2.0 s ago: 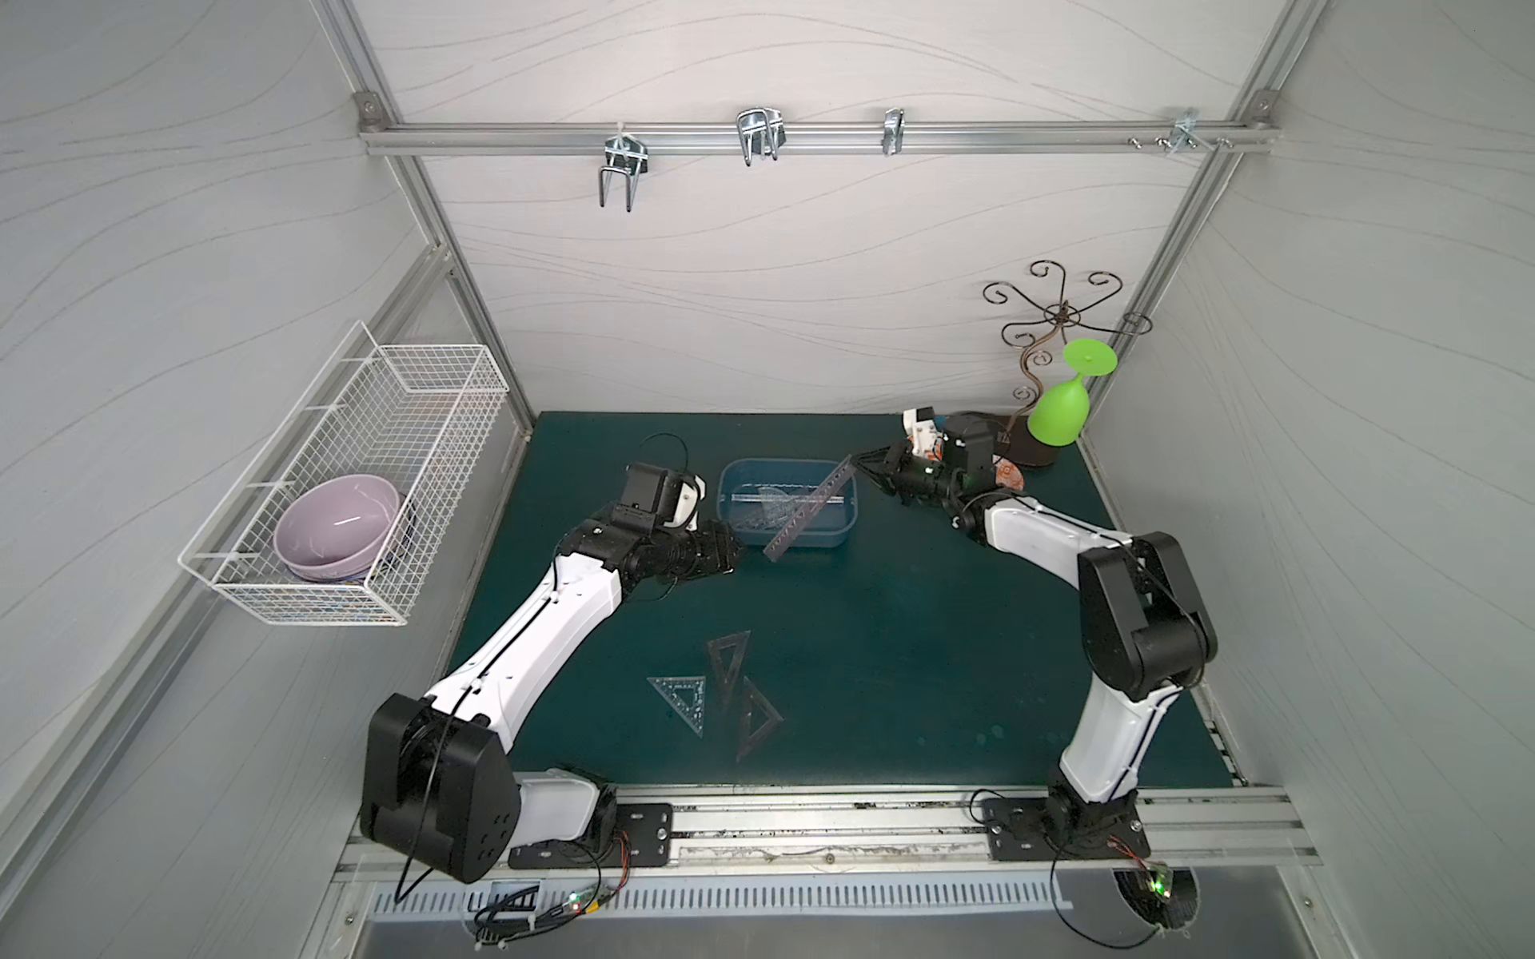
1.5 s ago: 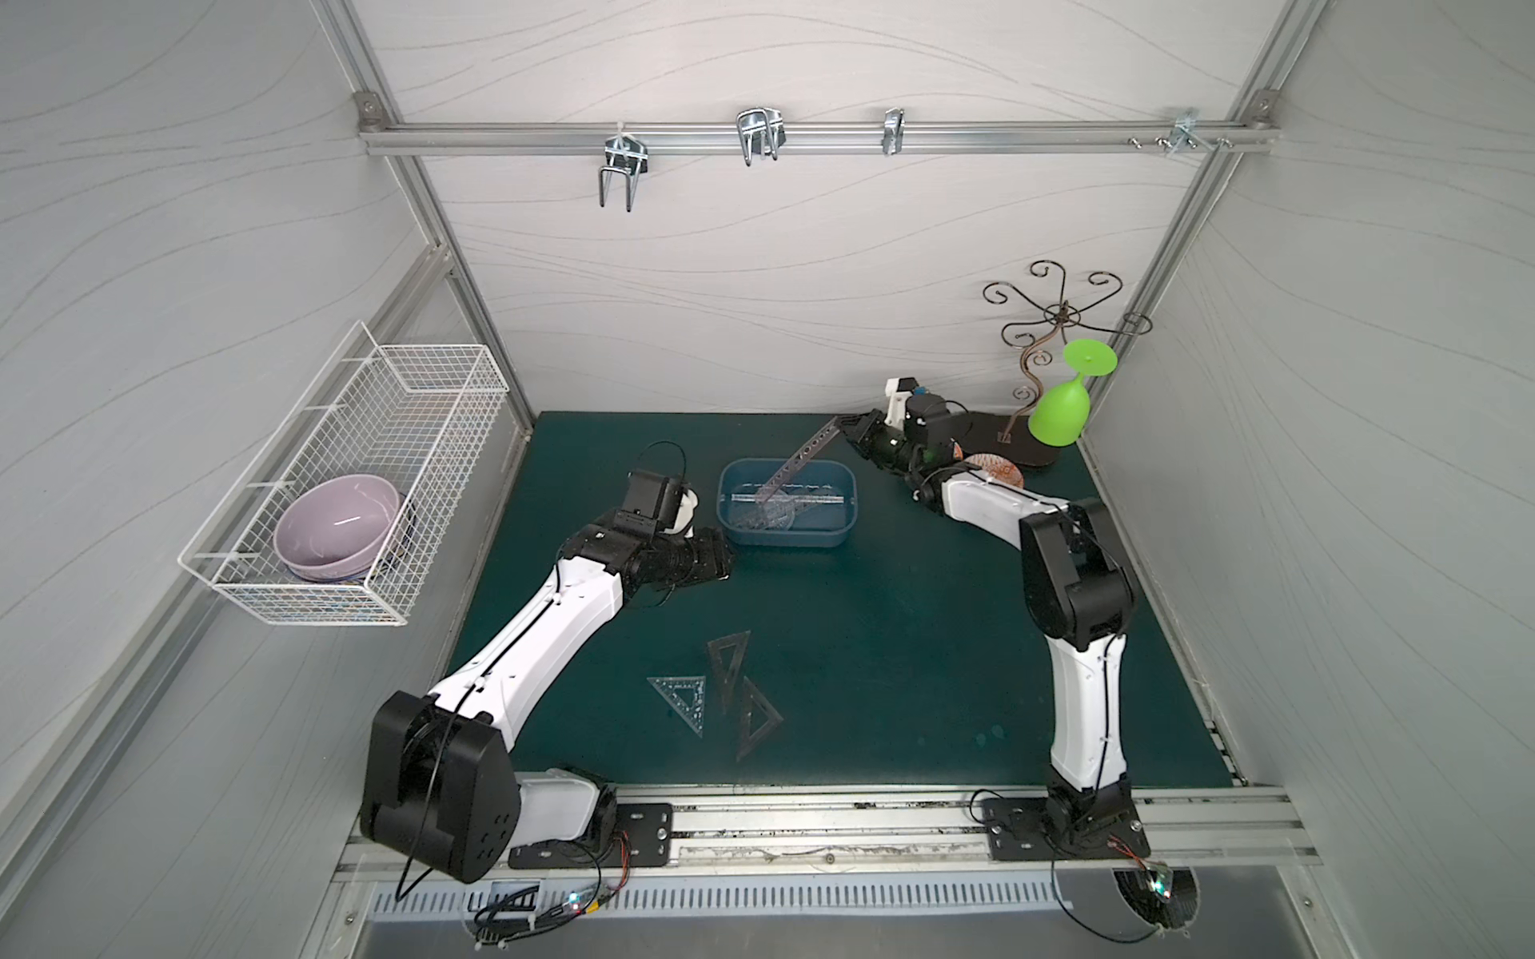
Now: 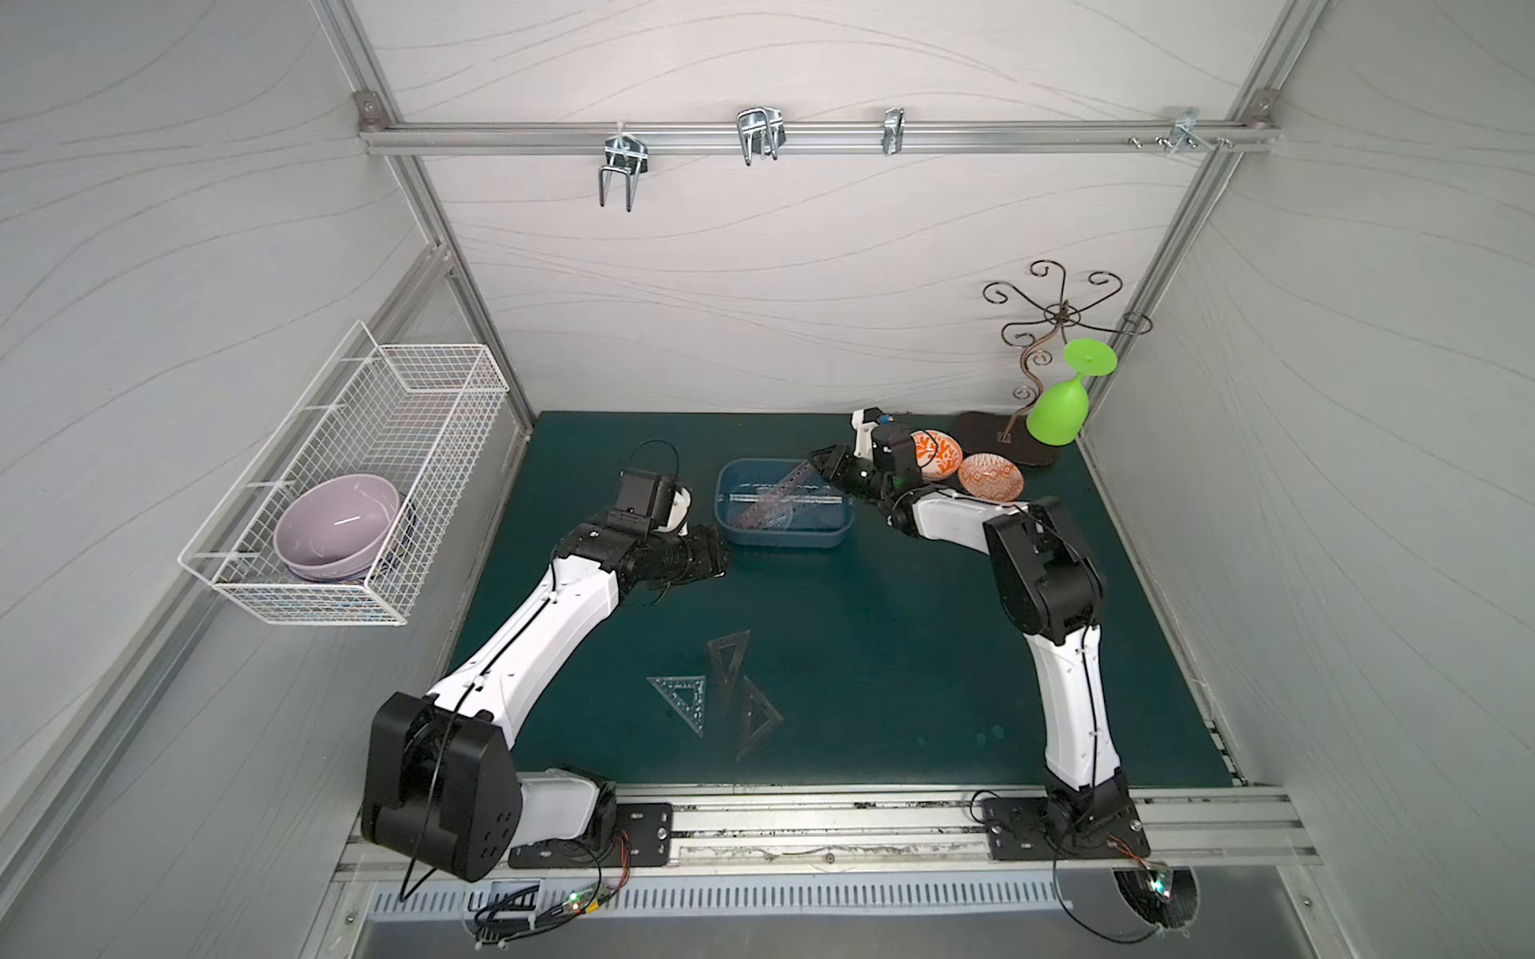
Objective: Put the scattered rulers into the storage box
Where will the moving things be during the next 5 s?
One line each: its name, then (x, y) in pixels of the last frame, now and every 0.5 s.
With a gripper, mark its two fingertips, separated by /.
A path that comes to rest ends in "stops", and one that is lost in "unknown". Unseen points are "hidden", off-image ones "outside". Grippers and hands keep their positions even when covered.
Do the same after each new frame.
dark isosceles triangle ruler: (756, 717) (756, 717) (756, 717) (756, 717) (756, 717) (779, 691) (815, 654) (827, 640) stops
left gripper: (724, 568)/(727, 547) (723, 586)/(727, 564) (720, 611)/(724, 591) (713, 627)/(718, 608) (712, 628)/(717, 609) (714, 628)/(717, 609) (718, 634)/(723, 615) (733, 642)/(738, 624) (750, 645)/(756, 630) (763, 648)/(771, 633) (770, 651)/(780, 637)
right gripper: (808, 456)/(813, 470) (808, 472)/(814, 487) (792, 545)/(802, 563) (757, 691)/(772, 710) (753, 714)/(766, 730) (772, 684)/(784, 700) (814, 640)/(825, 656) (835, 629)/(844, 643) (846, 632)/(853, 643) (847, 626)/(851, 637) (840, 623)/(845, 633)

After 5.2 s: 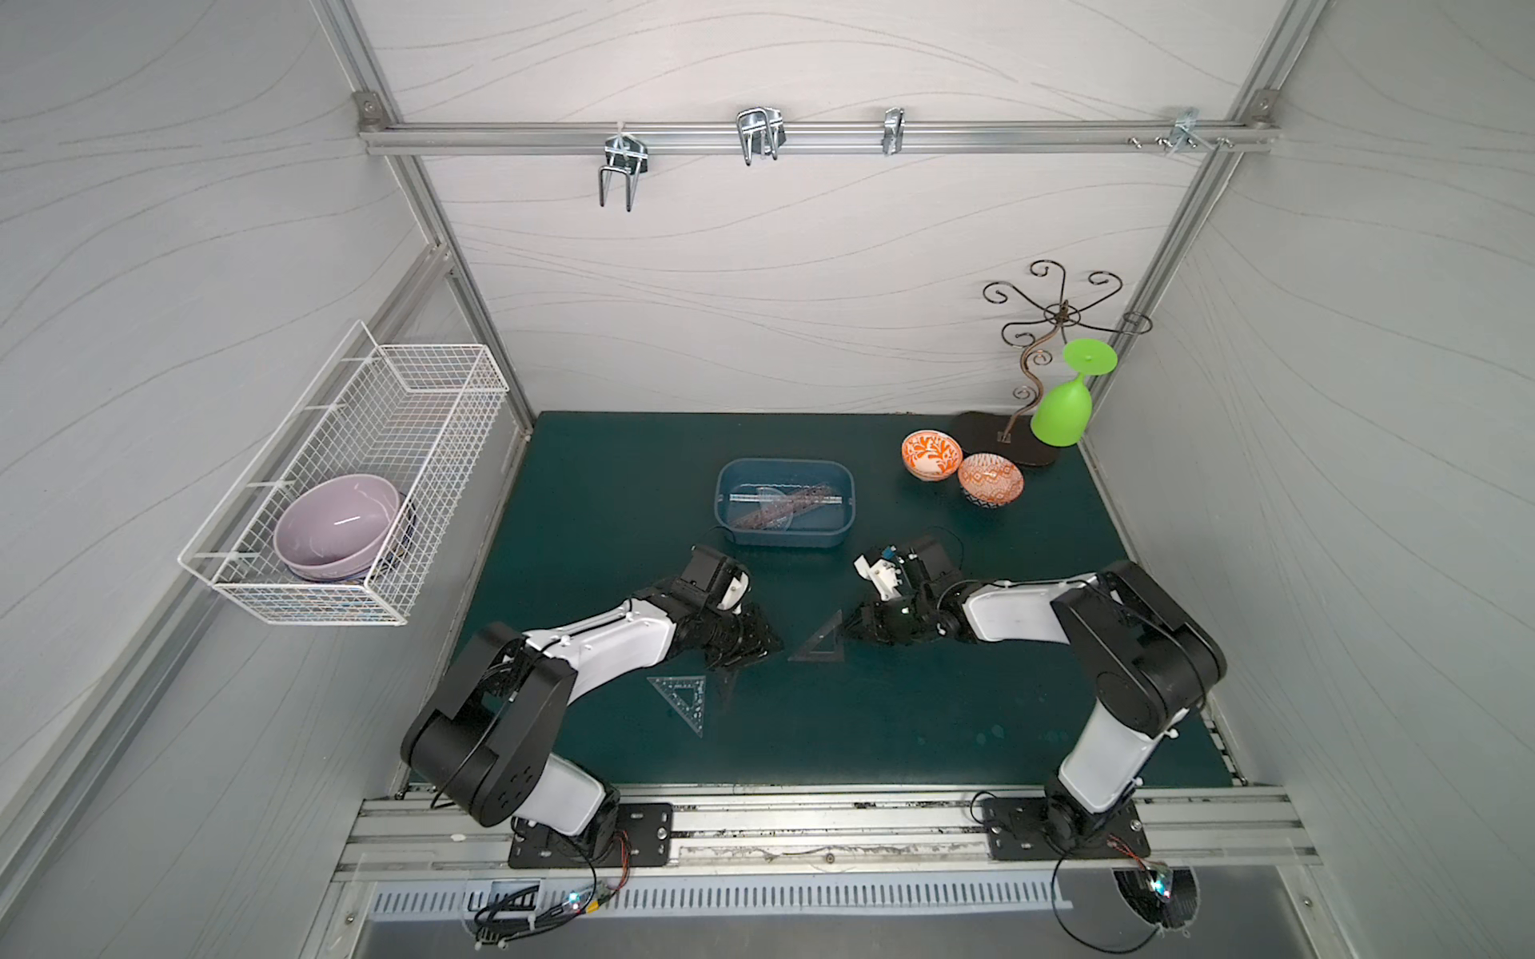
dark isosceles triangle ruler: (823, 643) (823, 643) (823, 643) (823, 643) (823, 643) (823, 625) (815, 547) (812, 506) stops
left gripper: (772, 652)/(782, 638) (782, 655)/(794, 640) (795, 656)/(807, 644) (806, 649)/(814, 639) (815, 642)/(819, 634) (821, 625)/(823, 617) (815, 549)/(818, 541) (815, 510)/(817, 503) (810, 509)/(813, 502) stops
right gripper: (839, 623)/(844, 633) (839, 623)/(844, 633) (839, 623)/(844, 633) (837, 623)/(842, 633) (837, 622)/(842, 633) (849, 604)/(856, 617) (858, 586)/(865, 600) (864, 573)/(871, 587) stops

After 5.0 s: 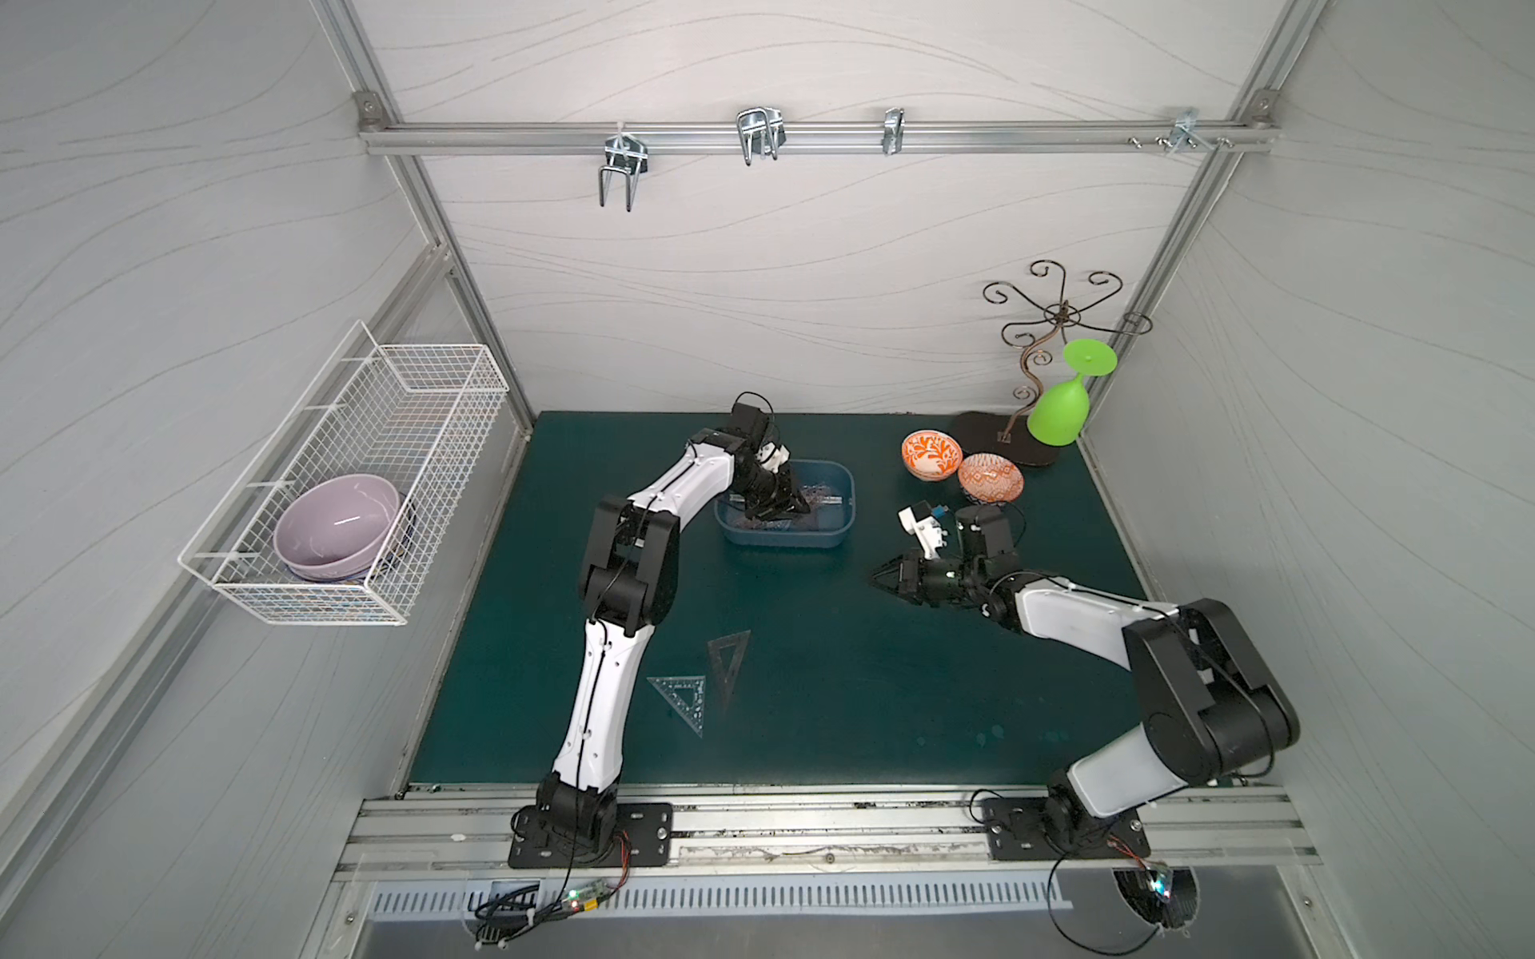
dark narrow triangle ruler: (727, 659) (727, 659) (727, 659) (727, 659) (727, 659) (727, 659) (767, 652) (799, 645) (795, 648) (787, 651) (777, 655)
left gripper: (803, 515)/(811, 501) (799, 482)/(806, 463) (757, 552)/(762, 531) (700, 634)/(704, 611) (688, 638)/(696, 616) (686, 635)/(693, 614) (693, 635)/(703, 614) (700, 643)/(710, 621) (710, 649)/(720, 630) (711, 658)/(723, 639) (715, 664)/(727, 647)
right gripper: (868, 571)/(873, 585) (873, 563)/(880, 578) (821, 603)/(834, 622) (742, 653)/(759, 673) (715, 652)/(732, 671) (715, 652)/(732, 671) (758, 635)/(772, 655) (801, 621)/(811, 635) (811, 623)/(818, 635) (810, 635)/(817, 647) (808, 645)/(815, 657)

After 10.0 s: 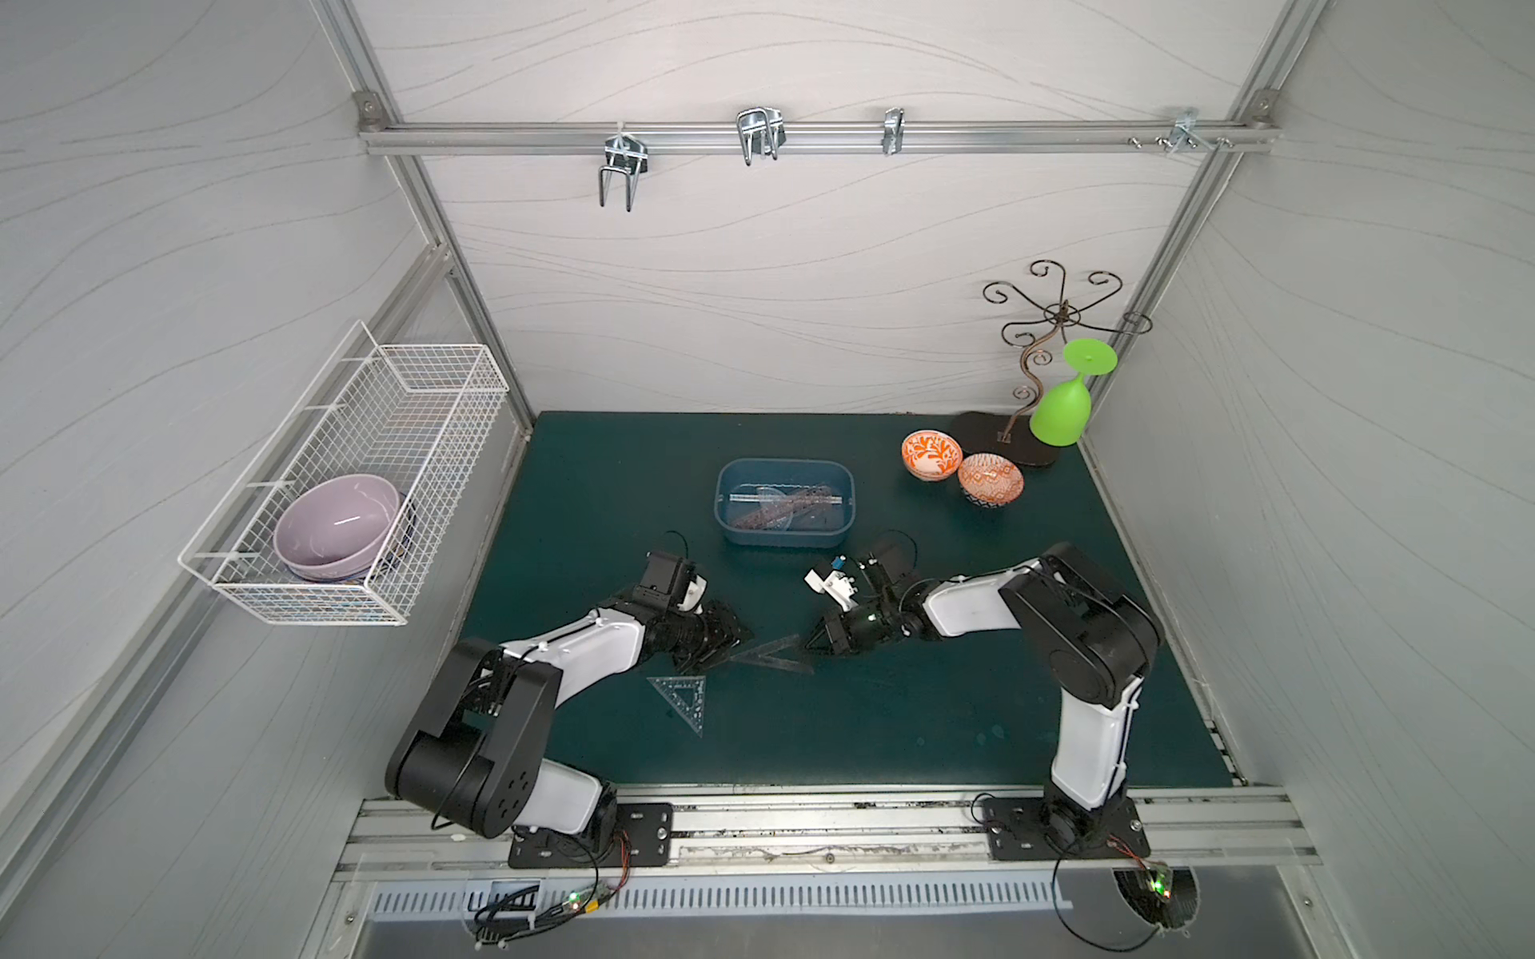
dark narrow triangle ruler: (777, 655) (777, 655) (777, 655) (775, 655) (773, 655) (772, 655) (775, 652) (779, 652) (799, 592) (792, 539) (780, 502)
left gripper: (739, 650)/(751, 633) (732, 643)/(744, 626) (734, 650)/(746, 635) (732, 650)/(744, 633) (732, 647)/(744, 630) (734, 645)/(746, 628) (741, 647)/(751, 633) (748, 643)/(751, 638) (765, 585)/(767, 578) (753, 570)/(759, 556) (728, 566)/(735, 547)
right gripper: (799, 638)/(806, 650) (801, 638)/(808, 650) (806, 640)/(813, 652) (796, 638)/(803, 650) (798, 642)/(805, 654) (799, 645)/(806, 657) (799, 643)/(806, 655) (806, 638)/(813, 647) (811, 585)/(815, 592) (805, 534)/(809, 541) (793, 487)/(797, 494)

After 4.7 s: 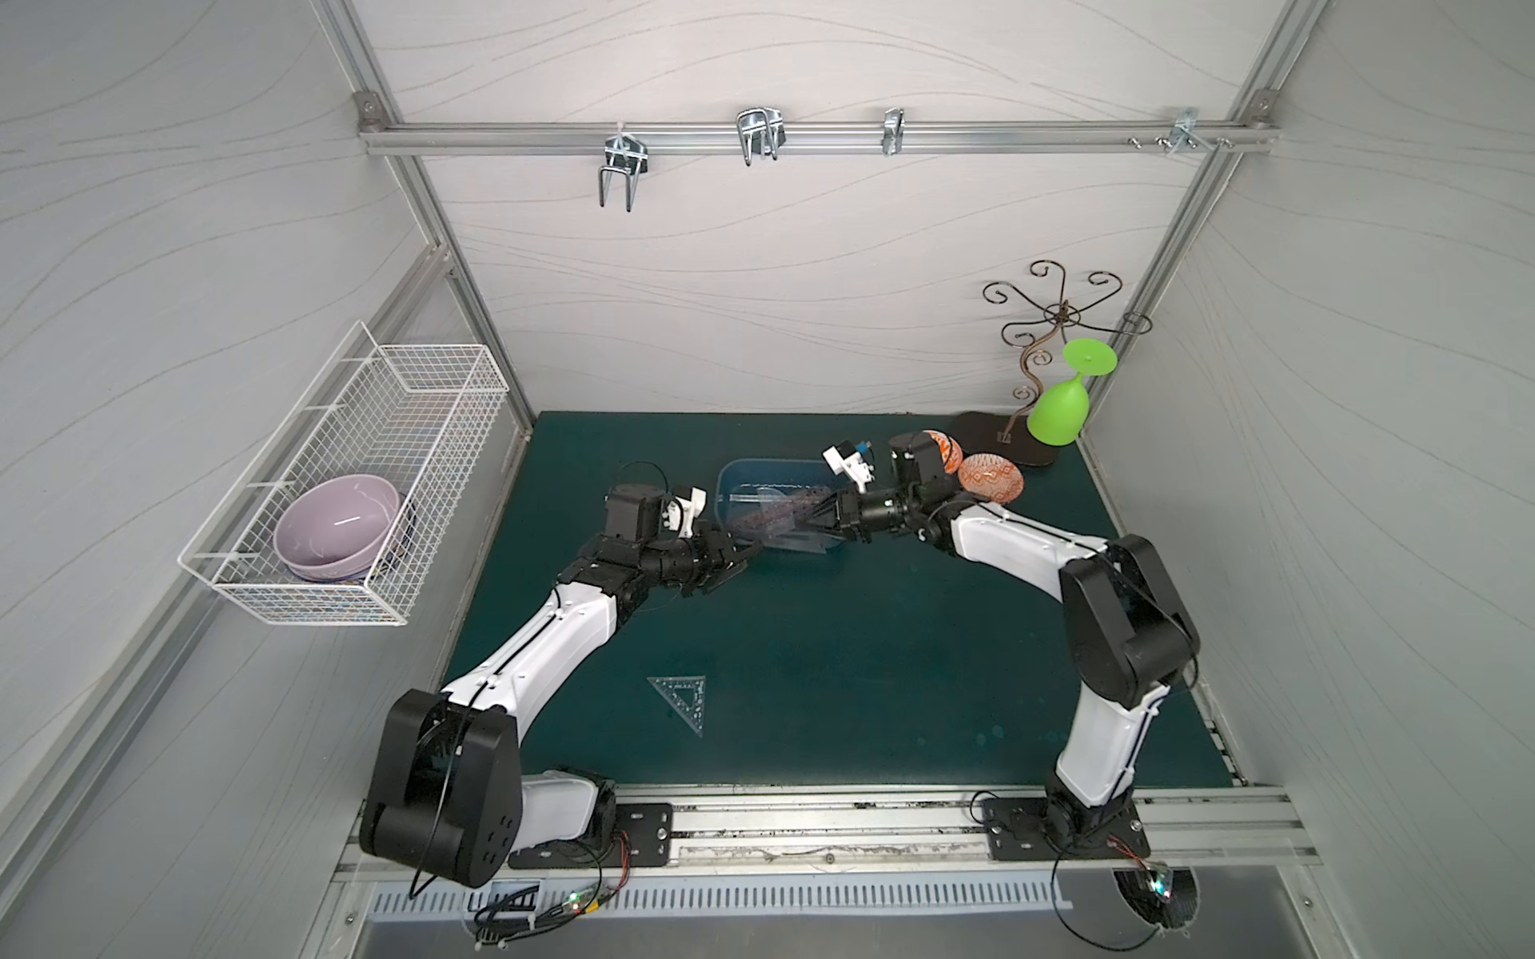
clear triangle ruler: (684, 698) (684, 698) (684, 698) (684, 698) (684, 698) (684, 698) (702, 689) (741, 669) (761, 658) stops
left gripper: (748, 563)/(756, 547) (715, 568)/(722, 547) (710, 568)/(716, 547) (677, 583)/(683, 561) (634, 603)/(642, 581) (632, 600)/(639, 579) (635, 598)/(642, 576) (650, 608)/(659, 587) (681, 639)/(692, 619) (699, 652)/(711, 633) (703, 650)/(715, 631)
right gripper: (803, 513)/(806, 520) (787, 470)/(791, 477) (785, 469)/(795, 481) (756, 538)/(768, 553) (692, 668)/(709, 684) (679, 679)/(694, 696) (697, 681)/(711, 698) (737, 678)/(753, 693) (765, 655)/(779, 667) (772, 640)/(783, 650) (771, 641)/(781, 651)

